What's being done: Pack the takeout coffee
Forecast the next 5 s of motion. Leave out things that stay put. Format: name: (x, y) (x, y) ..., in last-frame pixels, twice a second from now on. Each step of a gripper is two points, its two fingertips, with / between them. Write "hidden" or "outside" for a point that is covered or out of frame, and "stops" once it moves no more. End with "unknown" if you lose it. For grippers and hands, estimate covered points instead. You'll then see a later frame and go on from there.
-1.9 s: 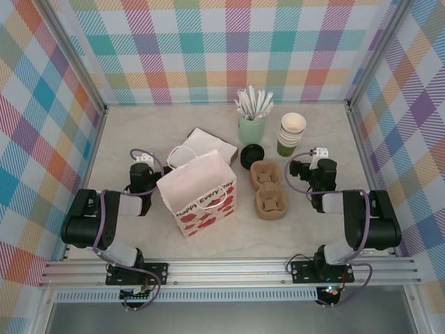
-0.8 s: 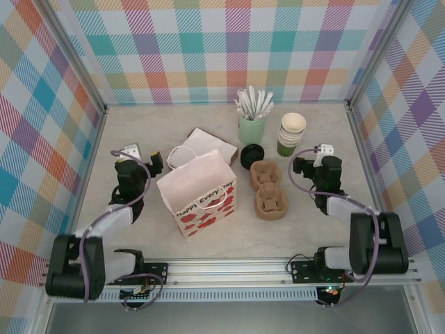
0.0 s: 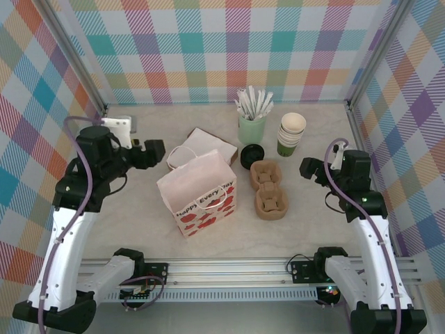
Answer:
red and white paper bag: (199, 194) (199, 194) (197, 193) (194, 166) (177, 119) (160, 98) (151, 103) (148, 106) stops
robot's left gripper: (140, 141)/(162, 142) (181, 155)/(196, 164) (185, 163)/(188, 165) (181, 152)/(181, 152) (152, 98)/(152, 98) (133, 79)/(133, 79) (129, 89)/(129, 89) (112, 88)/(131, 83) (129, 115)/(148, 107) (177, 171)/(193, 165) (185, 186)/(201, 178)
robot's right gripper: (306, 162)/(330, 170) (302, 167)/(326, 174) (302, 167)/(326, 174) (302, 167)/(326, 174) (302, 168)/(326, 176) (303, 170)/(327, 178) (302, 171)/(327, 179) (303, 172)/(328, 180) (303, 158)/(326, 167) (301, 130)/(314, 137) (299, 121)/(308, 127)

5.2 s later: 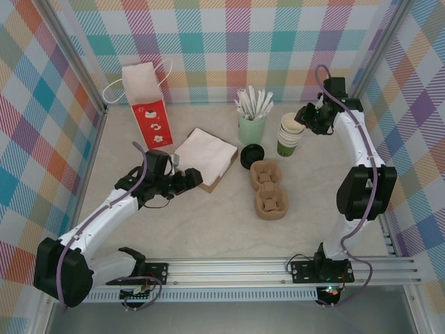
box of white napkins: (202, 159) (202, 159) (202, 159) (202, 159) (203, 154) (205, 146) stops
green paper cup: (292, 129) (291, 128) (292, 124) (296, 116) (276, 139) (240, 183) (228, 197) stops
robot's left gripper: (185, 188)/(201, 180) (187, 189)/(203, 181) (190, 191)/(207, 181) (198, 191)/(214, 180) (206, 178)/(222, 168) (204, 167)/(221, 158) (178, 171)/(197, 162) (170, 175)/(190, 167) (166, 181)/(187, 173) stops
robot's right gripper: (298, 120)/(307, 126) (301, 125)/(304, 127) (303, 125)/(304, 126) (315, 109)/(316, 109) (281, 149)/(281, 149) (247, 183)/(248, 183) (236, 191)/(242, 190) (238, 159)/(247, 158) (236, 160)/(244, 155) (241, 162)/(248, 158) (244, 161)/(247, 159)

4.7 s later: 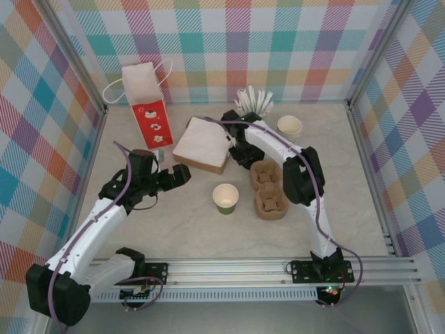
black cup lid: (252, 154) (252, 154) (251, 149) (249, 146) (245, 149) (243, 151) (242, 153) (240, 156) (238, 160) stops
robot's left gripper: (166, 181)/(187, 173) (166, 181)/(187, 174) (170, 178)/(189, 169) (182, 151)/(196, 148) (209, 148)/(222, 172) (228, 143)/(239, 171) (233, 142)/(242, 168) (235, 147)/(242, 170) (233, 151)/(239, 173) stops
robot's right gripper: (243, 162)/(248, 158) (244, 161)/(247, 159) (242, 153)/(244, 153) (241, 144)/(242, 144) (237, 150)/(238, 150) (236, 151)/(237, 152) (235, 151)/(236, 152) (231, 155)/(232, 156) (230, 158)/(232, 160) (230, 160)/(238, 164) (228, 161)/(238, 165)

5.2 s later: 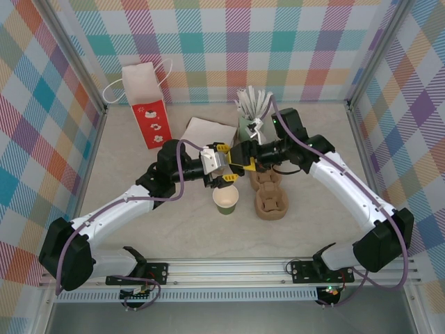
black cup lid: (237, 161) (237, 162) (237, 162) (238, 164) (238, 166) (235, 168) (234, 168) (232, 168) (228, 173) (223, 183) (224, 193)
robot's left gripper: (233, 153)/(238, 174) (233, 153)/(238, 176) (233, 151)/(238, 175) (222, 152)/(230, 180) (222, 157)/(232, 185) (225, 155)/(234, 181) (229, 158)/(235, 180) (229, 158)/(235, 178) (226, 162)/(232, 181) (217, 174)/(222, 192) (222, 183)/(226, 200)
robot's right gripper: (226, 161)/(237, 166) (225, 163)/(233, 166) (227, 164)/(231, 166) (233, 166)/(236, 168) (231, 167)/(233, 168) (226, 171)/(228, 172) (224, 171)/(225, 172) (223, 170)/(226, 172) (223, 169)/(231, 173) (254, 168)/(276, 171) (279, 180)/(304, 185)

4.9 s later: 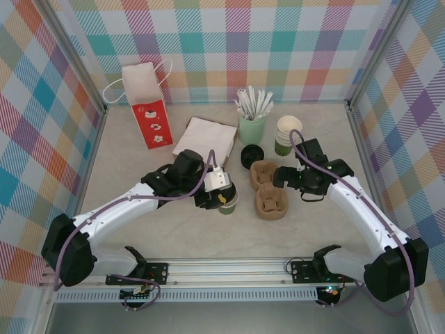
robot's left gripper: (220, 182)/(224, 199) (225, 184)/(228, 202) (226, 185)/(229, 202) (225, 184)/(228, 202) (225, 185)/(227, 204) (225, 186)/(227, 205) (225, 184)/(228, 207) (214, 168)/(225, 192) (196, 178)/(215, 184) (205, 188)/(219, 191) (207, 189)/(219, 193)
robot's right gripper: (278, 181)/(304, 185) (279, 180)/(304, 184) (278, 180)/(303, 184) (276, 181)/(302, 185) (276, 181)/(302, 185) (276, 181)/(301, 185) (273, 182)/(298, 186) (252, 178)/(270, 180) (231, 189)/(243, 189) (231, 192)/(242, 192) (232, 194)/(242, 194)

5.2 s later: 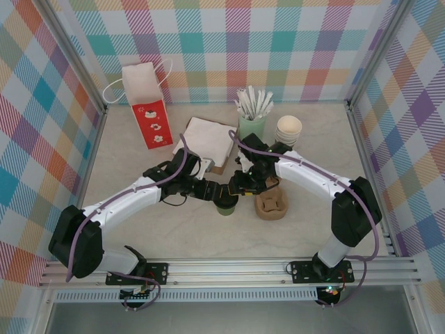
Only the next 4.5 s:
green paper cup: (225, 199) (225, 199) (225, 199) (225, 199) (225, 199) (225, 199) (225, 199) (223, 199) (217, 199) (212, 198)
black cup lid: (225, 196) (225, 196) (225, 196) (225, 196) (225, 196) (225, 196) (225, 196) (223, 196) (217, 196) (212, 195)
robot's left gripper: (207, 190)/(219, 193) (208, 191)/(219, 194) (208, 192)/(219, 195) (208, 192)/(219, 195) (208, 192)/(219, 195) (206, 191)/(220, 194) (203, 181)/(220, 183) (189, 172)/(207, 171) (183, 173)/(201, 171) (177, 180)/(194, 176)
robot's right gripper: (232, 194)/(242, 194) (232, 194)/(241, 195) (232, 195)/(241, 195) (232, 195)/(240, 196) (233, 197)/(240, 197) (232, 194)/(240, 194) (229, 190)/(246, 191) (220, 198)/(239, 201) (210, 190)/(227, 193) (202, 182)/(218, 187)

